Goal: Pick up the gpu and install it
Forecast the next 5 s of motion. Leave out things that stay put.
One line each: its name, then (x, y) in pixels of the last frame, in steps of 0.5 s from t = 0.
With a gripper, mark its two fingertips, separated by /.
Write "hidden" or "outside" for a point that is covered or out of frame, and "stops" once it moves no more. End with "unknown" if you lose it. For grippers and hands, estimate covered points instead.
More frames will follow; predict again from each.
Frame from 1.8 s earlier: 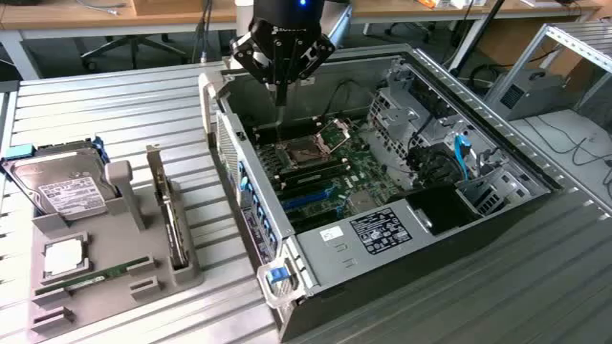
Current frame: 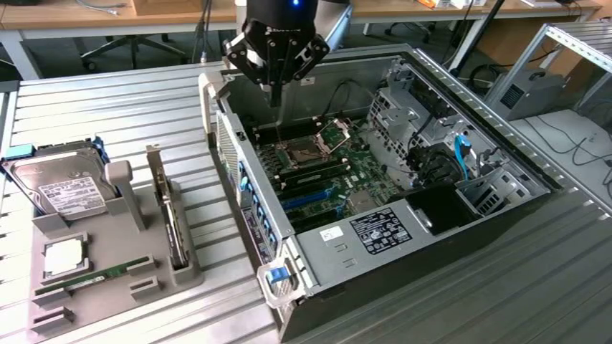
gripper: (275, 99)/(274, 100) (268, 101)/(268, 101) (262, 102)/(262, 102) (256, 103)/(256, 103) (250, 104)/(250, 104) (243, 105)/(243, 105) (236, 106)/(235, 106) (228, 108)/(228, 108) (221, 109)/(220, 109) (215, 110)/(214, 110) (208, 111)/(208, 111)

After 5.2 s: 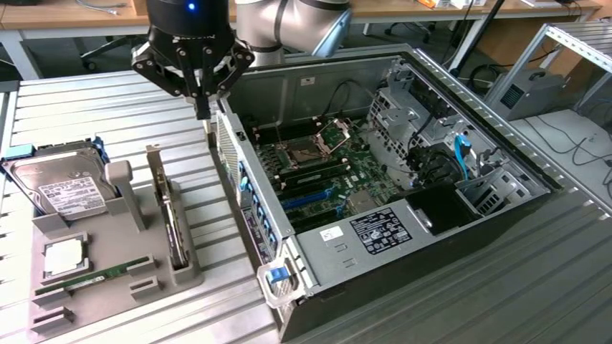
gripper: (204, 112)/(204, 112) (197, 113)/(197, 113) (189, 115)/(189, 115) (175, 117)/(174, 117) (160, 120)/(160, 120) (151, 121)/(150, 121) (146, 122)/(146, 122) (146, 122)/(146, 122) (146, 123)/(146, 123) (147, 125)/(146, 126) (148, 130)/(147, 130)

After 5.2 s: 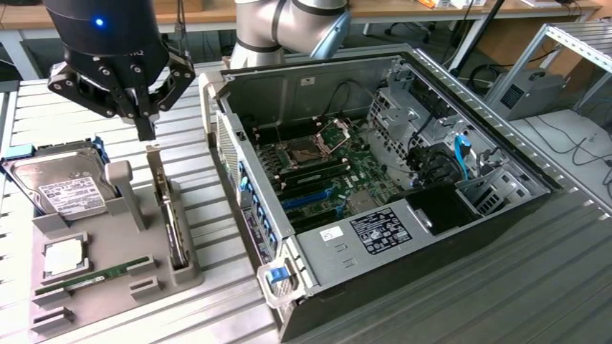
gripper: (149, 133)/(148, 133) (150, 139)/(149, 139) (151, 143)/(150, 143) (152, 147)/(151, 148) (149, 149)/(149, 149) (144, 150)/(144, 150) (144, 154)/(143, 154) (144, 154)/(143, 154) (144, 154)/(143, 154) (144, 154)/(143, 154) (156, 152)/(131, 156)

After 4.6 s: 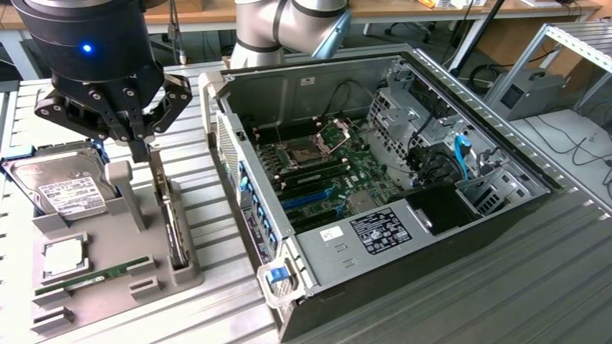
gripper: (144, 154)/(143, 154) (158, 151)/(128, 156) (164, 149)/(121, 157) (164, 149)/(121, 157) (164, 150)/(121, 157) (165, 152)/(122, 159) (166, 154)/(123, 162) (166, 157)/(124, 164) stops

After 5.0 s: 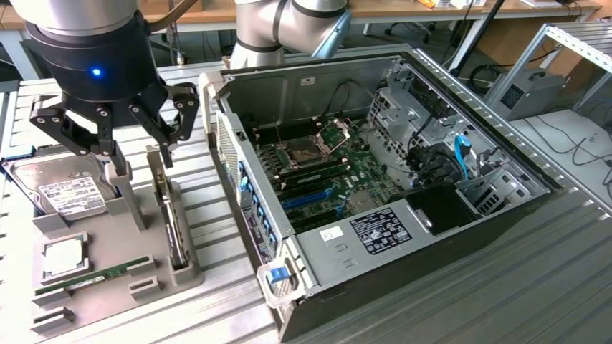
gripper: (167, 160)/(126, 167) (168, 163)/(127, 170) (169, 165)/(128, 172) (169, 168)/(129, 175) (170, 170)/(130, 177) (171, 172)/(131, 180) (171, 175)/(132, 182) (172, 177)/(134, 185) (173, 180)/(135, 187) stops

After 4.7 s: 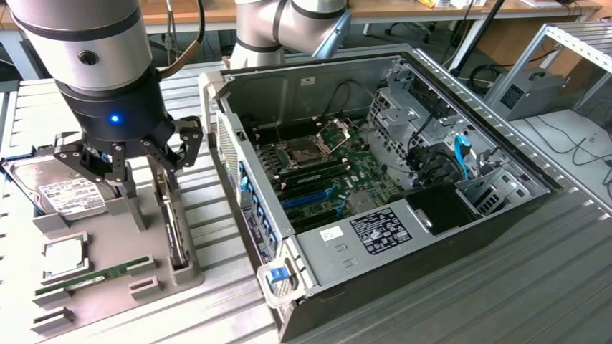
gripper: (173, 182)/(136, 190) (174, 184)/(137, 192) (174, 186)/(137, 193) (175, 188)/(139, 196) (176, 190)/(139, 198) (177, 193)/(141, 200) (177, 195)/(142, 202) (177, 195)/(142, 203) (178, 198)/(142, 205) stops

